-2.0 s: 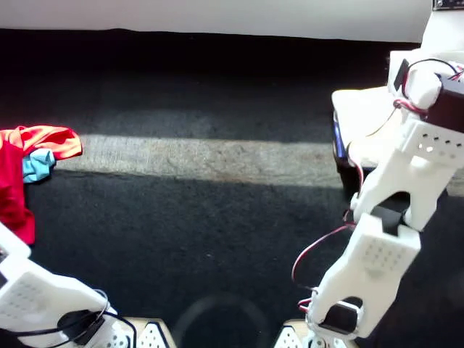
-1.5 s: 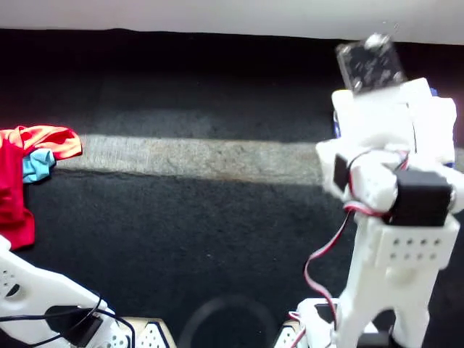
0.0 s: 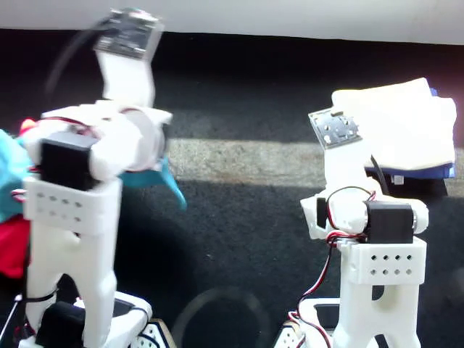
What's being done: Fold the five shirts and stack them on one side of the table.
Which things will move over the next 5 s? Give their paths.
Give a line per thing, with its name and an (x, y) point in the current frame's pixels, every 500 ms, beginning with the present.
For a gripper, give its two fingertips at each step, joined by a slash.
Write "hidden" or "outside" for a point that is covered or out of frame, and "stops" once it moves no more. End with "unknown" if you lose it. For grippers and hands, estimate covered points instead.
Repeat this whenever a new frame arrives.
light blue T-shirt: (69, 170) (111, 180) (144, 188) (140, 185) (136, 182) (149, 177) (186, 169) (217, 165) (225, 180) stops
red shirt: (18, 207) (30, 211) (41, 213) (47, 209) (53, 205) (57, 201) (57, 197) (57, 194) (57, 194) (51, 176) (46, 185)
left gripper: (157, 159)/(150, 159) (140, 159)/(119, 158) (121, 166)/(90, 163) (94, 197)/(67, 198) (68, 229)/(44, 232) (52, 248)/(30, 252) outside outside (104, 210)/(91, 212) (48, 216)/(40, 218) (60, 197)/(40, 200)
right gripper: (326, 215)/(346, 211) (318, 214)/(341, 207) (304, 210)/(329, 202) (270, 200)/(289, 192) (235, 189)/(250, 182) (231, 170)/(243, 164) (272, 139)/(282, 135) (304, 123)/(316, 120) (299, 168)/(327, 160) (305, 201)/(335, 188) (307, 199)/(336, 190)

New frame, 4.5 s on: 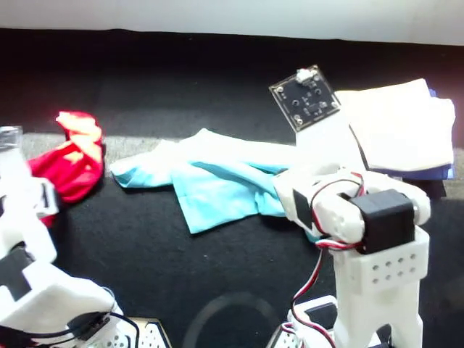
light blue T-shirt: (225, 180) (225, 180) (225, 180) (227, 180) (229, 181) (229, 179) (233, 177) (227, 180) (219, 183) (211, 186) (212, 188)
red shirt: (51, 176) (46, 185) (41, 194) (38, 196) stops
left gripper: (48, 216)/(40, 218) (60, 197)/(40, 200) (72, 177)/(40, 182) (137, 197)/(107, 195) (215, 226)/(190, 216) (203, 221)/(193, 217) (167, 178)/(159, 177) (139, 175)/(131, 174) (114, 184)/(105, 184) (88, 193)/(80, 194) (94, 193)/(85, 193)
right gripper: (305, 201)/(335, 188) (307, 199)/(336, 190) (309, 196)/(338, 192) (321, 199)/(341, 198) (334, 203)/(345, 204) (333, 204)/(343, 206) (329, 206)/(338, 207) (318, 208)/(329, 208) (305, 210)/(318, 208) (292, 212)/(308, 208) (274, 231)/(302, 221)

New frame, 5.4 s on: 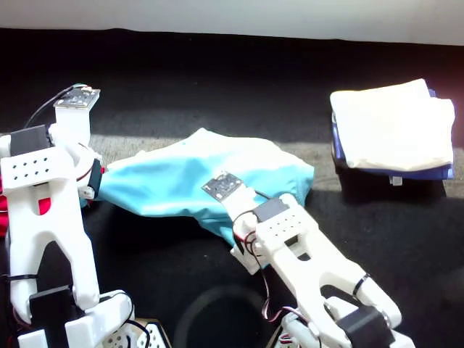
light blue T-shirt: (212, 188) (210, 175) (210, 175) (212, 180) (212, 183) (212, 184) (212, 189) (213, 196) (213, 195) (212, 193) (213, 186)
left gripper: (94, 193)/(85, 193) (96, 193)/(88, 193) (96, 193)/(88, 193) (95, 192)/(87, 192) (96, 194)/(87, 194) (98, 200)/(89, 199) (126, 233)/(118, 231) (144, 240)/(109, 223) (159, 240)/(127, 223) (148, 208)/(121, 195) (146, 185)/(122, 173)
right gripper: (252, 254)/(267, 245) (285, 208)/(294, 206) (294, 201)/(306, 199) (273, 232)/(295, 223) (263, 243)/(285, 232) (266, 239)/(277, 233) (311, 220)/(320, 216) (331, 223)/(340, 221) (330, 223)/(339, 221) (330, 222)/(339, 220) (333, 218)/(342, 217)

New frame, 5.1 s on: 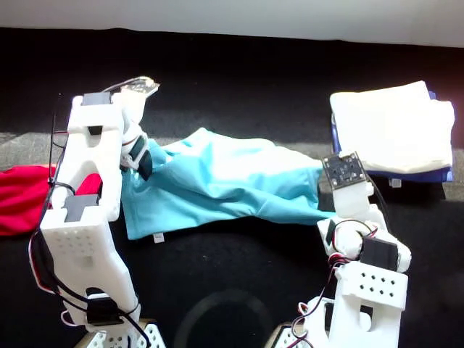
light blue T-shirt: (213, 185) (213, 185) (213, 185) (215, 183) (221, 176) (228, 169) (237, 158) (254, 147) (270, 157) (276, 170) (267, 192)
left gripper: (146, 181)/(122, 169) (142, 192)/(111, 178) (144, 230)/(116, 218) (149, 234)/(132, 225) (145, 203)/(131, 196) (140, 172)/(131, 167) (130, 139)/(123, 135) (106, 112)/(98, 108) (99, 108)/(90, 105) (85, 107)/(75, 105) (64, 137)/(52, 131)
right gripper: (334, 217)/(342, 216) (331, 217)/(340, 215) (323, 213)/(332, 212) (325, 209)/(334, 207) (333, 187)/(342, 186) (340, 165)/(350, 164) (353, 135)/(364, 134) (385, 93)/(407, 90) (414, 94)/(444, 88) (436, 120)/(463, 117) (446, 165)/(463, 163)

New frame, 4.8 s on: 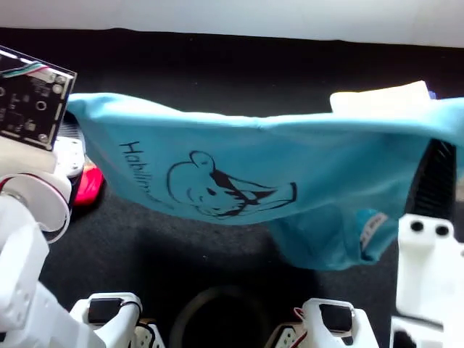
light blue T-shirt: (272, 174) (260, 219) (260, 210) (237, 183) (231, 178) stops
left gripper: (72, 113)/(62, 111) (52, 172)/(37, 162) (83, 169)/(72, 163) (108, 128)/(99, 124) (118, 119)/(109, 116) (126, 122)/(118, 119) (142, 133)/(132, 131) (153, 136)/(140, 136) (157, 129)/(138, 131) (161, 122)/(137, 126) (153, 119)/(138, 121)
right gripper: (444, 140)/(463, 138) (449, 202)/(463, 201) (417, 129)/(449, 117) (346, 68)/(362, 61) (312, 75)/(322, 71) (295, 94)/(304, 90) (301, 97)/(310, 94) (304, 99)/(314, 96) stops

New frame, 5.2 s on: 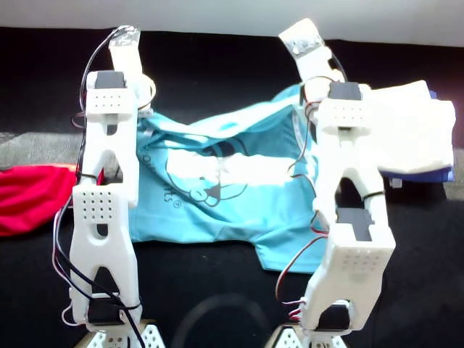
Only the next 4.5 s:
light blue T-shirt: (233, 180) (233, 178) (226, 162) (241, 166) (247, 185) (249, 215) (250, 245) (229, 202) (225, 181) (229, 190)
left gripper: (146, 119)/(138, 120) (141, 112)/(133, 112) (111, 69)/(102, 70) (76, 90)/(66, 88) (55, 118)/(44, 116) (43, 151)/(32, 149) (31, 183)/(20, 182) (70, 140)/(61, 140) (110, 101)/(102, 102) (129, 121)/(120, 122)
right gripper: (304, 99)/(314, 96) (310, 95)/(319, 91) (346, 70)/(356, 67) (381, 90)/(408, 80) (405, 130)/(436, 121) (422, 184)/(450, 180) (440, 237)/(463, 240) (346, 101)/(369, 92) (299, 58)/(310, 53) (289, 100)/(299, 96)

